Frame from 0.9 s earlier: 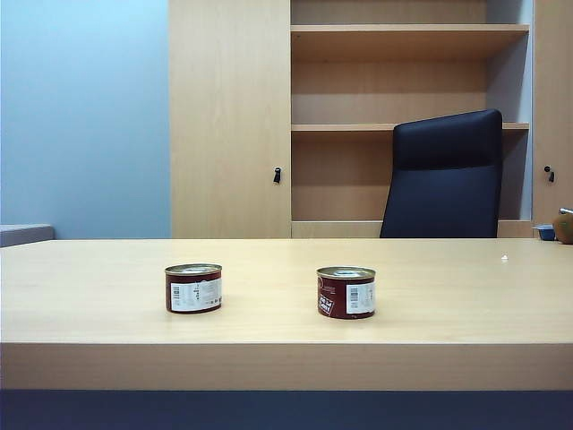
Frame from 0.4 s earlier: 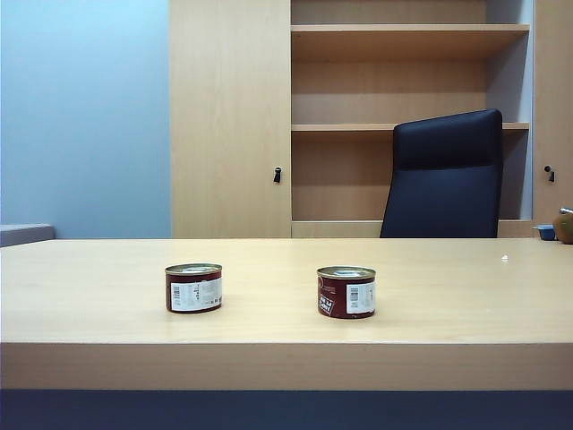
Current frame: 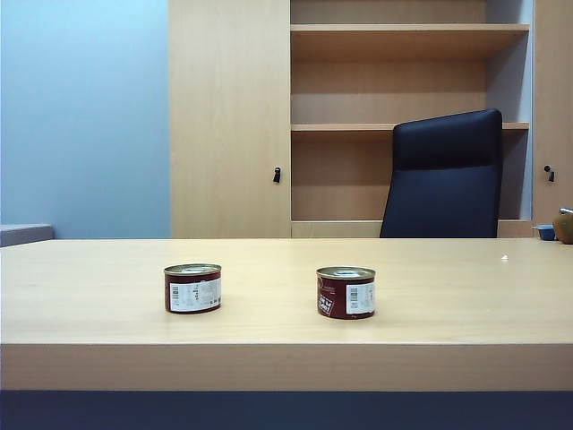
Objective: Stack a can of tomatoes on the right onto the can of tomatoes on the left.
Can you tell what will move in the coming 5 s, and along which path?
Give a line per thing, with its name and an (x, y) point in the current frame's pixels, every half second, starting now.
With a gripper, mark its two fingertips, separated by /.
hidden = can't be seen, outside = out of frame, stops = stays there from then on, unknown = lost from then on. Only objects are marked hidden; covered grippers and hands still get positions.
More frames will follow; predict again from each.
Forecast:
dark red tomato can with white lettering: (346, 292) (346, 292) (345, 292) (332, 285) (270, 258) (190, 244) (191, 248) (205, 246) (211, 236) (214, 248) (214, 249)
dark red tomato can with wide white label: (193, 288) (193, 288) (193, 288) (193, 288) (193, 288) (193, 288) (199, 287) (211, 284) stops
robot's left gripper: outside (4, 83)/(4, 83) (31, 91)/(31, 91) (31, 91)/(31, 91) (22, 106)/(22, 106) (21, 107)/(21, 107) (21, 107)/(21, 107) (19, 109)/(19, 109) (19, 109)/(19, 109) (19, 109)/(19, 109) (20, 77)/(20, 77)
robot's right gripper: outside (505, 40)/(519, 47) (313, 227)/(366, 229) (321, 298)/(364, 294) (253, 209)/(289, 209) (163, 227)/(206, 225) (164, 236)/(206, 231) (172, 234)/(213, 230) (184, 220)/(223, 217) (183, 231)/(234, 228) (245, 57)/(246, 57)

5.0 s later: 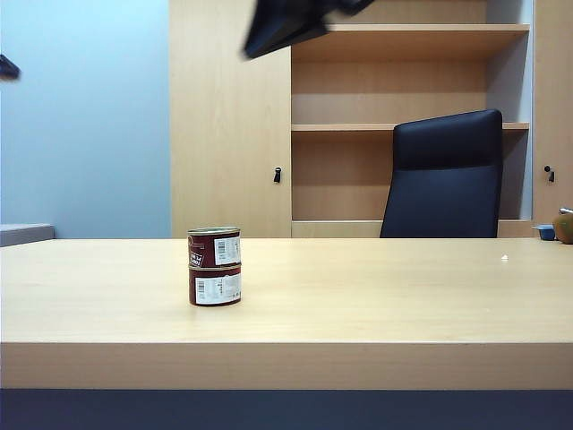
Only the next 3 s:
robot's left gripper: (17, 73)/(17, 73) outside outside outside outside stops
robot's right gripper: (251, 51)/(251, 52) outside outside outside outside (561, 70)/(562, 70) outside

